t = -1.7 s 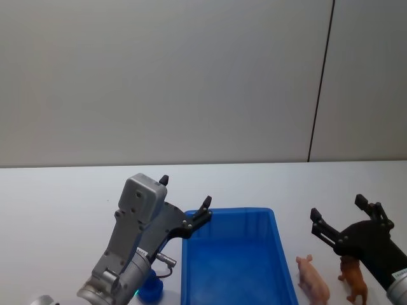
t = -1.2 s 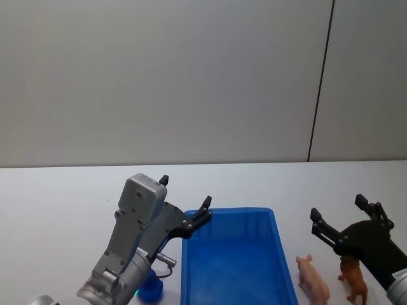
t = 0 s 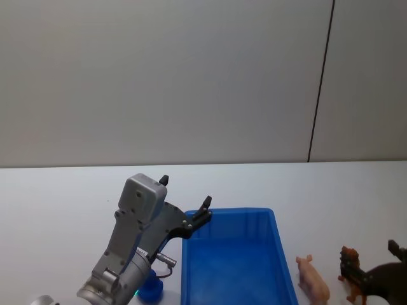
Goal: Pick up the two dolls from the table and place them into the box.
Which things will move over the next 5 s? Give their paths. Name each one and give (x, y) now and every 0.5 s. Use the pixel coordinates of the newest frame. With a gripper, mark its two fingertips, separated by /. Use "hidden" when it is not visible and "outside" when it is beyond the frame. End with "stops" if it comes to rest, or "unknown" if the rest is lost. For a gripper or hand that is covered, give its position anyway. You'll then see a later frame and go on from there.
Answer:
brown toy lion: (352, 275) (352, 275) (351, 267) (350, 258) (342, 247) (305, 224) (279, 245) (253, 267) stops
robot's right gripper: (343, 254)/(387, 243) (349, 280)/(392, 269) (351, 292)/(383, 283) (356, 290)/(371, 286) (347, 266)/(360, 262) (308, 244)/(320, 238) (265, 245)/(277, 238) (244, 247)/(273, 230) (267, 242)/(305, 225) (300, 255)/(340, 239) (306, 281)/(345, 265)

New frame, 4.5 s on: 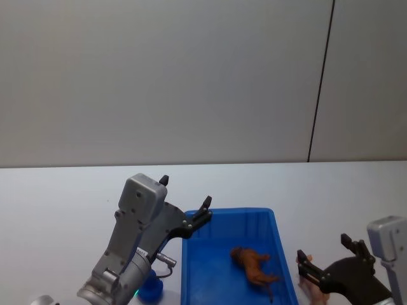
pink toy pig: (313, 281) (313, 281) (313, 281) (314, 275) (307, 259) (280, 239) (253, 252) (225, 288) stops
robot's left gripper: (165, 179)/(206, 199) (165, 179)/(206, 199) (165, 179)/(206, 199) (165, 179)/(206, 199) (165, 179)/(206, 199) (165, 179)/(206, 199) (165, 179)/(206, 199) (165, 179)/(206, 199) (165, 179)/(206, 199) (165, 179)/(206, 199) (157, 184)/(197, 203)
robot's right gripper: (300, 255)/(340, 239) (306, 281)/(345, 265) (298, 298)/(331, 282) (303, 290)/(320, 282) (307, 267)/(323, 260) (278, 244)/(293, 237) (247, 244)/(262, 236) (234, 253)/(266, 235) (265, 244)/(303, 228) (299, 244)/(340, 232) (311, 245)/(353, 234)

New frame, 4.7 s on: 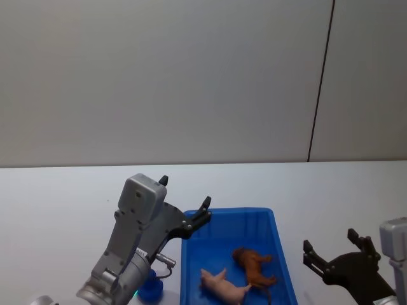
blue rubber duck: (149, 286) (149, 286) (149, 286) (149, 286) (149, 286) (149, 286) (149, 284) (154, 265) (162, 241) (192, 250) (221, 267)
robot's left gripper: (165, 179)/(205, 200) (146, 192)/(187, 209) (121, 215)/(162, 228) (114, 237)/(153, 248) (117, 255)/(155, 266) (128, 268)/(159, 277) (142, 270)/(156, 275) (144, 255)/(153, 258) (153, 228)/(159, 231) (185, 211)/(193, 217) (222, 200)/(245, 219)
robot's right gripper: (305, 245)/(347, 233) (312, 245)/(355, 234) stops

